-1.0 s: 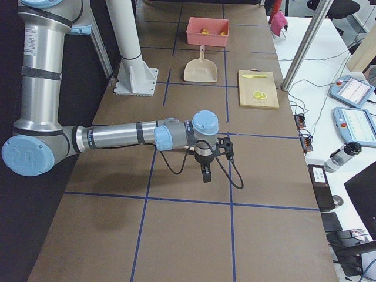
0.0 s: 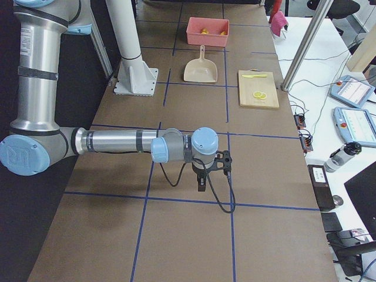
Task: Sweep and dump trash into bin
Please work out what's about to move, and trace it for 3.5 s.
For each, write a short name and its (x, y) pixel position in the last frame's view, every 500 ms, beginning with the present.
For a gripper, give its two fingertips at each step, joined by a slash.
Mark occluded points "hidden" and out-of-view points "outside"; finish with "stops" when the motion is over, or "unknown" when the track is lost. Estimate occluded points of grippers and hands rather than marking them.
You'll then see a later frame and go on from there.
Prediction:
robot's right gripper: (201, 167)/(201, 186) (199, 177)/(198, 198) (204, 178)/(202, 199) stops

